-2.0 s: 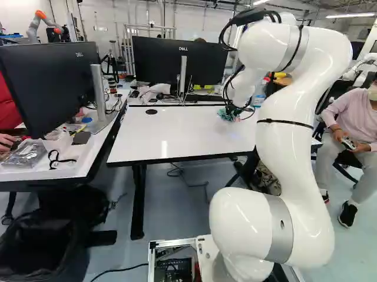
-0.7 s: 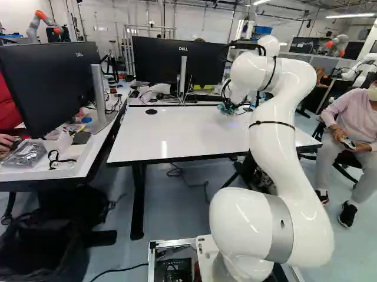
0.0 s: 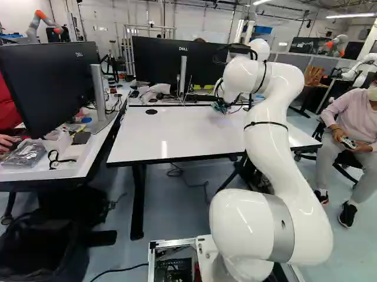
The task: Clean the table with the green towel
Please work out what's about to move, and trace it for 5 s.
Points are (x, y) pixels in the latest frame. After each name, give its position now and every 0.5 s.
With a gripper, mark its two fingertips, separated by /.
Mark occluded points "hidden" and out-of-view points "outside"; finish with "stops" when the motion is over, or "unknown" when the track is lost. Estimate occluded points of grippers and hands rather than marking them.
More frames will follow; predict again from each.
green towel: (220, 107) (216, 108) (216, 110) (218, 113) (221, 115) (222, 115) (223, 118) (224, 121) (225, 117) (226, 113) (227, 109)
robot's right gripper: (220, 107)/(223, 108) (216, 109)/(220, 109) (217, 112)/(220, 112) (219, 115)/(223, 115) (223, 117)/(226, 117) (224, 113)/(228, 114) (225, 117)/(229, 117) (226, 120)/(231, 121) (227, 121)/(231, 121) (228, 113)/(233, 113) (230, 106)/(234, 107)

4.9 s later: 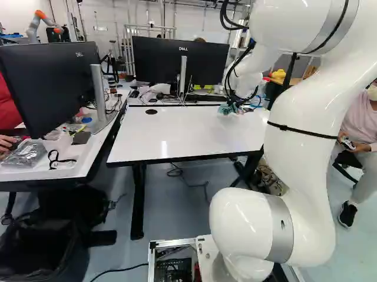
robot's right gripper: (229, 107)/(234, 107) (228, 104)/(232, 104) (225, 101)/(229, 102) (223, 104)/(226, 104) (222, 108)/(225, 109) (221, 111)/(225, 112) (221, 112)/(225, 113) (222, 113)/(225, 114) (228, 115)/(231, 115) (230, 112)/(234, 113) (227, 110)/(230, 110)

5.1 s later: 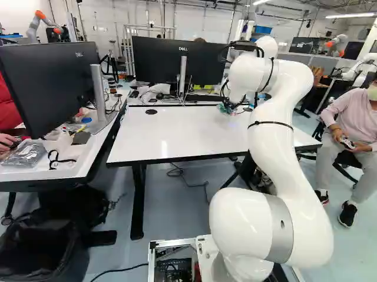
green towel: (226, 109) (221, 109) (221, 111) (223, 112) (227, 110) (225, 109) (222, 109) (220, 111) (219, 112) (217, 112) (216, 114)
robot's right gripper: (226, 109)/(229, 110) (221, 110)/(225, 111) (220, 113)/(224, 113) (225, 114)/(228, 114) (228, 112)/(231, 112) (226, 109)/(229, 110) (222, 110)/(225, 110) (221, 113)/(225, 113) (221, 114)/(224, 114) (218, 111)/(221, 111) (217, 112)/(221, 112)

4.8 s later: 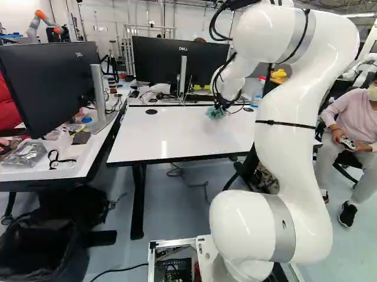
green towel: (215, 112) (217, 116) (218, 117) (219, 118) (216, 115) (209, 113) (201, 113) (193, 114) (185, 115) (176, 116) (167, 118)
robot's right gripper: (217, 111)/(221, 111) (219, 114)/(223, 114) (221, 117)/(225, 117) (221, 117)/(225, 117) (217, 113)/(221, 114) (210, 111)/(214, 111) (202, 111)/(207, 111) (194, 112)/(198, 112) (186, 112)/(190, 112) (177, 113)/(181, 113) (168, 115)/(172, 114)

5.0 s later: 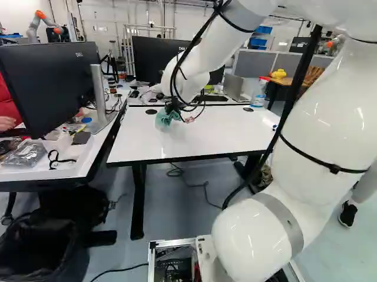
green towel: (167, 118) (157, 119) (147, 122) (137, 126) (129, 130) (123, 134) (125, 143) (127, 148) stops
robot's right gripper: (168, 115)/(172, 114) (158, 116)/(163, 116) (148, 119)/(153, 118) (138, 123)/(143, 121) (127, 127)/(133, 125) (122, 130)/(127, 128) (116, 132)/(133, 126) (112, 133)/(141, 122) (125, 131)/(153, 121) (138, 128)/(164, 121) (149, 125)/(175, 119)

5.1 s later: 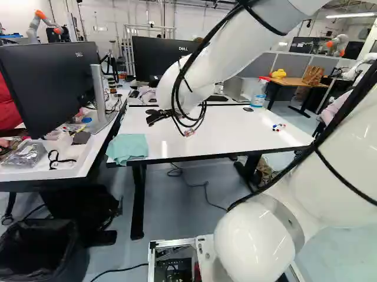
robot's right gripper: (151, 124)/(177, 119) (162, 122)/(187, 118) (172, 119)/(196, 117) (181, 117)/(205, 116) (188, 116)/(212, 116) (188, 117)/(212, 116) (189, 118)/(212, 117) (189, 120)/(213, 120) (191, 123)/(215, 123) (192, 126)/(217, 126) (193, 128)/(218, 128)

